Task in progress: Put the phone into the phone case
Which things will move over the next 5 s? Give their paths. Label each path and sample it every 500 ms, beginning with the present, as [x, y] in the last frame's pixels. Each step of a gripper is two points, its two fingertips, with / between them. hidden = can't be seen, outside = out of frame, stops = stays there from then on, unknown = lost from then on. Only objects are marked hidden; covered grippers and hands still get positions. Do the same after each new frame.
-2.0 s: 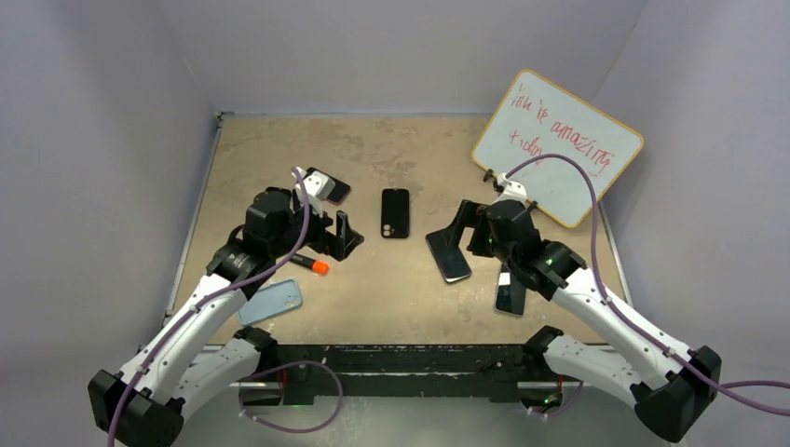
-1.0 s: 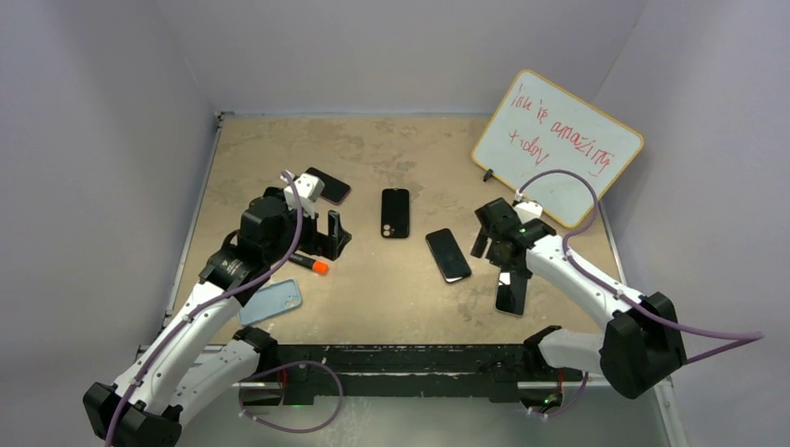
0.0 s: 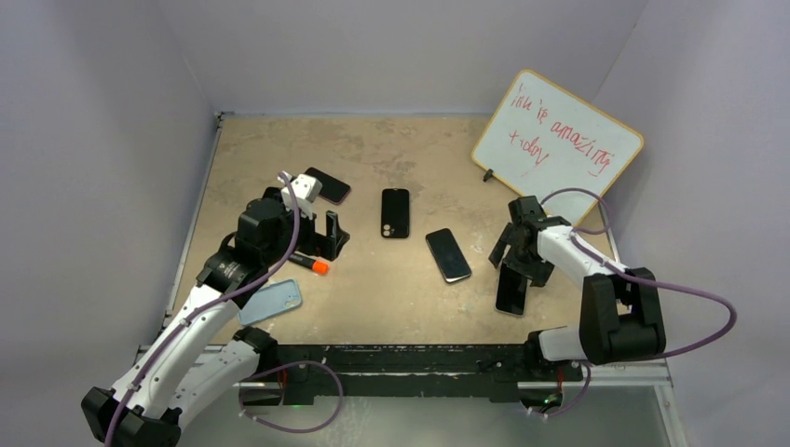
black smartphone: [511, 289] [509, 287] [505, 280] [501, 272] [500, 272] [497, 272] [497, 272] [496, 274] [493, 278] [491, 277] [485, 270]
robot's left gripper: [314, 221]/[348, 234] [312, 220]/[346, 234] [310, 220]/[344, 233] [310, 220]/[344, 233] [309, 220]/[344, 233] [310, 221]/[345, 233] [333, 231]/[361, 234] [361, 226]/[383, 225] [373, 212]/[390, 210] [376, 211]/[388, 210] [381, 216]/[382, 216]
robot's right gripper: [499, 266]/[531, 283] [498, 269]/[524, 281] [494, 264]/[519, 276] [487, 250]/[519, 264] [483, 257]/[514, 267] [482, 262]/[512, 272] [485, 265]/[510, 274] [484, 268]/[508, 277] [482, 270]/[506, 279] [478, 269]/[502, 278] [473, 264]/[496, 273]

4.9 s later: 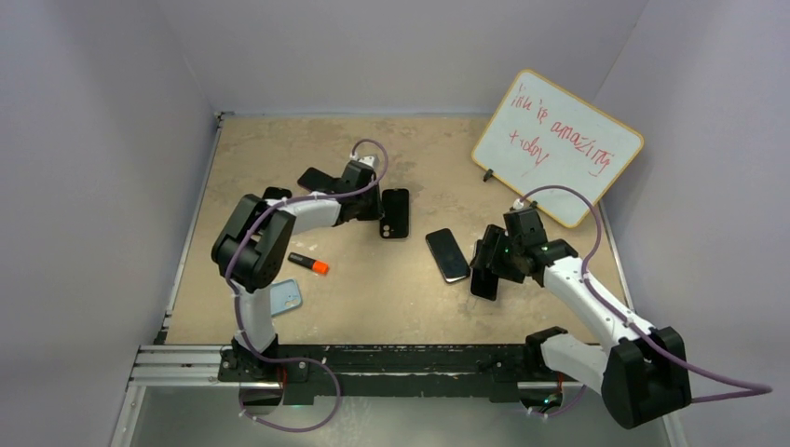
black smartphone: [486, 270] [476, 270] [457, 270] [415, 262] [386, 257] stops
black phone case: [395, 214] [388, 247] [389, 260] stops
robot's left gripper: [381, 215]/[383, 215] [373, 247]/[374, 247] [378, 263]/[394, 261] [325, 201]/[360, 203] [280, 209]/[320, 211] [275, 208]/[315, 210] [274, 208]/[315, 210] [275, 208]/[316, 210] [317, 223]/[348, 225] [357, 254]/[372, 255] [369, 258]/[378, 258]
robot's right gripper: [473, 264]/[497, 273] [464, 265]/[487, 273] [447, 266]/[469, 274] [404, 259]/[427, 263] [371, 250]/[394, 254] [374, 253]/[398, 257] [377, 254]/[401, 258] [375, 254]/[403, 259] [381, 251]/[406, 255] [401, 263]/[415, 264] [400, 260]/[409, 261]

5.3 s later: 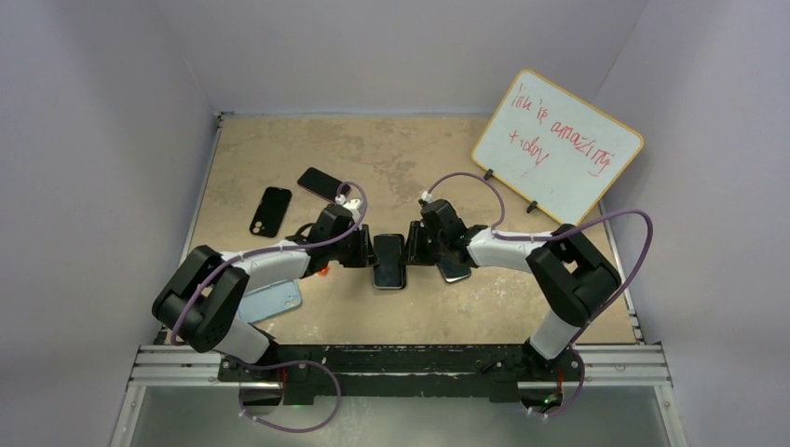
robot's left gripper: [373, 260]/[378, 260] [378, 259]/[381, 259] [373, 268]/[381, 267] [375, 278]/[378, 277] [376, 278]/[380, 277] [371, 263]/[375, 262] [372, 267]/[375, 266] stops
robot's right gripper: [400, 260]/[407, 261] [400, 261]/[405, 262] [402, 263]/[409, 264] [402, 271]/[409, 272] [401, 272]/[407, 274] [395, 267]/[406, 271] [392, 265]/[403, 270] [390, 263]/[399, 268] [388, 261]/[397, 266] [382, 258]/[390, 263] [383, 264]/[390, 267]

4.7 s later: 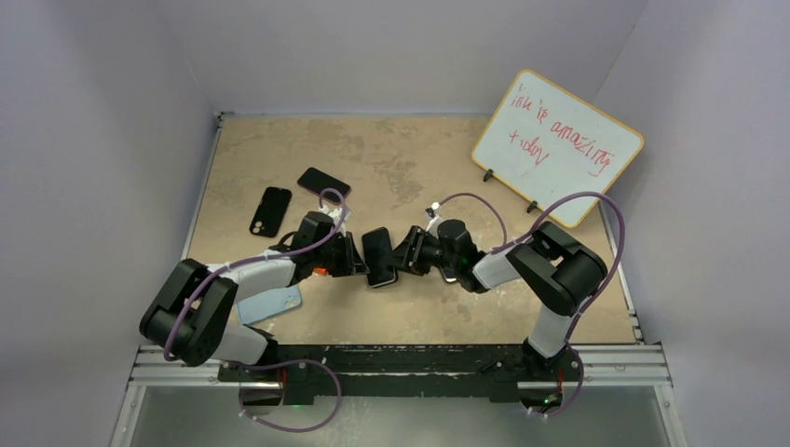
black smartphone: [379, 257] [382, 256] [390, 242] [388, 241] [385, 244] [385, 245] [390, 255] [392, 271] [391, 274] [393, 266] [395, 244]
black phone case: [379, 257] [382, 256] [390, 242] [388, 241] [385, 244] [385, 245] [390, 255] [392, 271] [391, 274] [393, 266] [395, 244]
robot's left gripper: [366, 270]/[368, 270] [368, 270]/[370, 269] [361, 250]/[378, 249] [362, 235]/[376, 238] [371, 232]/[373, 233] [371, 230]/[372, 229] [355, 239]/[369, 240] [358, 237]/[373, 243] [372, 259]/[378, 262] [377, 258]/[378, 258] [376, 234]/[376, 233]
robot's right gripper: [381, 260]/[389, 265] [387, 266]/[388, 266] [398, 252]/[398, 252] [400, 250]/[400, 250] [399, 254]/[399, 254] [395, 253]/[395, 253] [403, 257]/[403, 257] [409, 272]/[409, 272] [405, 274]/[405, 274] [408, 253]/[409, 256] [421, 234]/[422, 241]

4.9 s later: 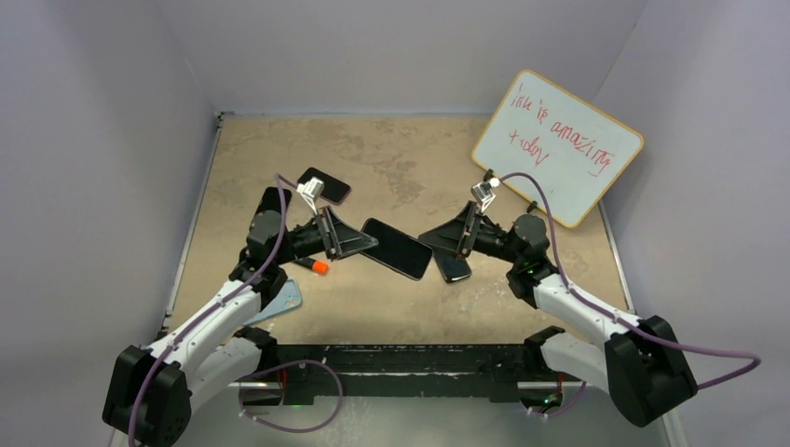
black smartphone: [395, 248] [394, 232] [392, 234] [392, 235] [390, 236] [390, 242] [391, 263] [389, 269] [387, 264] [383, 242] [383, 230]
black phone case: [395, 248] [394, 232] [392, 234] [392, 235] [390, 236] [390, 242] [391, 263] [389, 269] [387, 264] [383, 242] [383, 230]
robot's left gripper: [376, 241]/[377, 240] [374, 227]/[374, 226] [373, 229]/[373, 228] [374, 234]/[375, 232] [373, 234]/[374, 233] [373, 236]/[374, 235] [376, 253]/[377, 254] [375, 263]/[376, 265] [365, 242]/[376, 247] [358, 247]/[368, 242] [363, 255]/[370, 249]
robot's right gripper: [419, 236]/[421, 242] [422, 236]/[422, 243] [422, 238]/[422, 238] [417, 240]/[417, 246] [408, 253]/[409, 254] [409, 255]/[409, 258] [410, 253]/[419, 251] [389, 268]/[394, 265] [385, 260]/[386, 260] [385, 234]/[385, 235] [385, 225]/[385, 226]

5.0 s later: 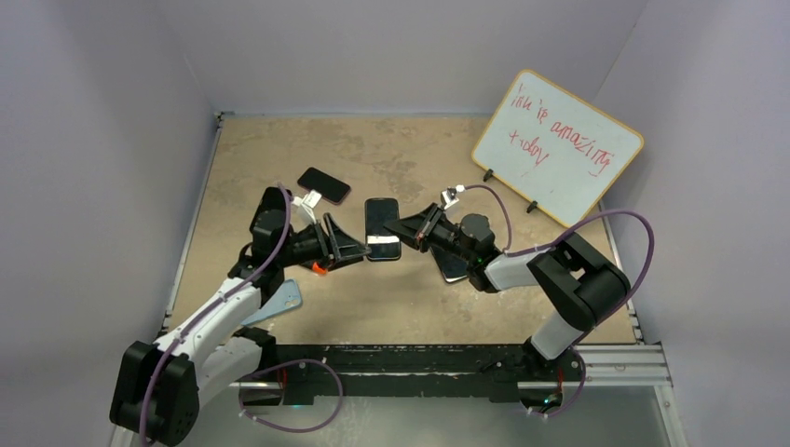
black smartphone: [383, 230] [382, 231] [382, 233] [386, 237] [389, 241] stops
black phone case: [383, 230] [382, 231] [382, 233] [386, 237] [389, 241] stops
light blue phone case: [269, 301] [269, 301] [269, 301] [269, 301] [269, 301] [269, 301] [269, 301] [269, 301] [274, 293] [283, 276] [293, 258]
robot's left gripper: [363, 255]/[370, 249] [369, 248]/[370, 247] [366, 251]/[368, 250] [345, 242]/[366, 237] [321, 232]/[350, 236] [310, 238]/[341, 241] [292, 256]/[320, 247] [292, 281]/[306, 271] [288, 290]/[301, 281] [295, 283]/[297, 282] [313, 241]/[315, 240]
robot's right gripper: [385, 225]/[385, 226] [385, 225]/[385, 225] [386, 226]/[387, 227] [390, 226]/[391, 227] [391, 235]/[394, 237] [392, 230]/[413, 238] [407, 222]/[434, 228] [418, 230]/[447, 236] [419, 232]/[448, 238] [420, 236]/[450, 242] [432, 254]/[464, 255]

